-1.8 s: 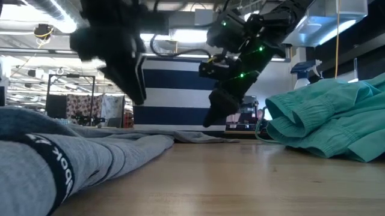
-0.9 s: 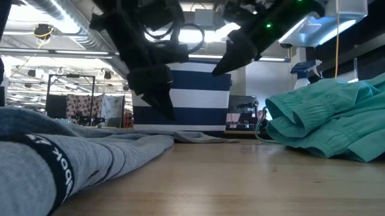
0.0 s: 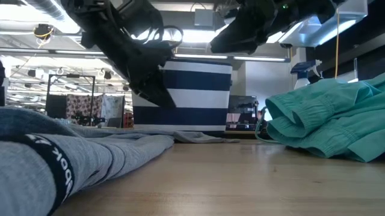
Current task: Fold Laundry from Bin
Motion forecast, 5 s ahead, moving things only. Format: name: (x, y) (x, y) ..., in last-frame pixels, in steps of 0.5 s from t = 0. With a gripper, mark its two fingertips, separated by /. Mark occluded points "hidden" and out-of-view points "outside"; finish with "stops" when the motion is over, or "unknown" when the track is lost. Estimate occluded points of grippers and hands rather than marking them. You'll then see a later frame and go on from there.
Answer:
gray Reebok T-shirt: (66, 150) (66, 150) (66, 150) (66, 150) (66, 150) (66, 150) (66, 150) (68, 149) (71, 148) (74, 147) (76, 146)
robot's left gripper: (171, 107)/(174, 106) (170, 112)/(172, 111) (173, 123)/(174, 125) (181, 133)/(183, 135) (178, 136)/(180, 139) (178, 136)/(181, 139) (177, 139)/(180, 141) (182, 132)/(182, 132) (175, 102)/(175, 102) stops
robot's right gripper: (208, 40)/(210, 46) (206, 35)/(207, 41) (207, 37)/(208, 43) (208, 38)/(209, 44) (209, 41)/(210, 47) (209, 41)/(210, 47) (210, 44)/(211, 49) (210, 44)/(211, 49) (216, 76)/(220, 75) (199, 119)/(202, 116) (200, 122)/(204, 116)

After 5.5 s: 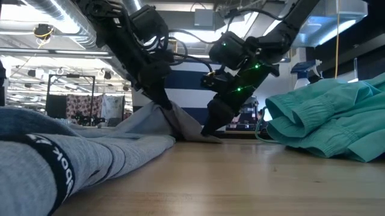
gray Reebok T-shirt: (76, 146) (76, 146) (77, 144) (77, 140) (71, 142) (64, 144) (61, 147) (59, 150) stops
robot's left gripper: (170, 106)/(170, 106) (169, 107)/(169, 107) (159, 112)/(159, 112) (136, 90)/(136, 90) (100, 95)/(100, 95) (74, 95)/(74, 95) (56, 95)/(56, 95) (54, 92)/(57, 93) (54, 91)/(56, 93) (66, 82)/(67, 81) (64, 56)/(60, 49)
robot's right gripper: (201, 129)/(205, 126) (206, 128)/(206, 128) (192, 96)/(192, 96) (177, 66)/(177, 66) (151, 73)/(151, 73) (125, 75)/(125, 75) (120, 83)/(122, 83) (130, 80)/(135, 77) (155, 81)/(156, 81) (161, 87)/(161, 87) (171, 87)/(171, 88)

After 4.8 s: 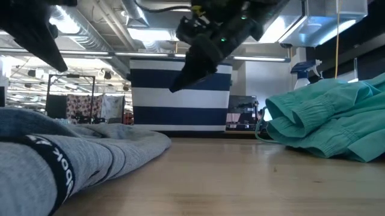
gray Reebok T-shirt: (59, 152) (59, 152) (59, 152) (59, 152) (59, 152) (96, 162) (126, 166) (134, 163) stops
robot's left gripper: (64, 73)/(61, 70) outside (27, 33)/(10, 16) outside outside (9, 109)/outside (11, 104)/(0, 95) (43, 88)/(34, 80) (79, 40)/(74, 33) (91, 31)/(90, 24) (89, 20)/(87, 12)
robot's right gripper: (169, 84)/(169, 85) (159, 61)/(158, 63) (175, 78)/(173, 80) (155, 88)/(153, 90) (116, 106)/(117, 108) (163, 152)/(162, 151) (184, 141)/(183, 140) (179, 130)/(178, 129) (177, 126)/(176, 126) (170, 123)/(170, 123) (160, 116)/(160, 116)

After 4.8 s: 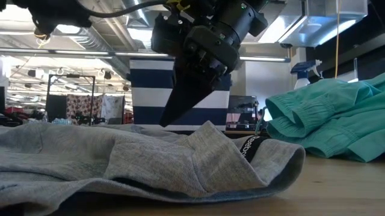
robot's left gripper: (89, 26)/(87, 19) (75, 46)/(71, 38) (50, 84)/(44, 78) (29, 78)/(19, 68) (56, 79)/(51, 73) outside outside outside outside outside (0, 65)/outside
robot's right gripper: (162, 117)/(162, 118) (160, 116)/(160, 116) (162, 115)/(161, 116) (162, 115)/(161, 116) (162, 116)/(161, 118) (174, 140)/(173, 139) (182, 144)/(180, 144) (181, 144)/(180, 143) stops

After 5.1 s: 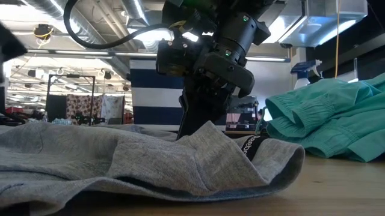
robot's right gripper: (178, 142)/(177, 142) (177, 142)/(177, 141) (178, 142)/(177, 142) (179, 142)/(178, 142) (179, 142)/(178, 142) (179, 142)/(178, 142) (182, 143)/(180, 143) (182, 143)/(180, 143) (183, 144)/(181, 143) (189, 144)/(187, 143) (175, 97)/(174, 98)

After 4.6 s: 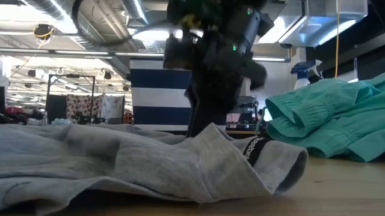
robot's right gripper: (190, 138)/(188, 138) (175, 96)/(173, 97) (175, 93)/(173, 94) (176, 94)/(174, 94) (179, 96)/(177, 97) (186, 99)/(184, 99) (187, 99)/(185, 100) (187, 99)/(185, 100) (207, 79)/(203, 80) (232, 58)/(228, 60) (232, 60)/(228, 63)

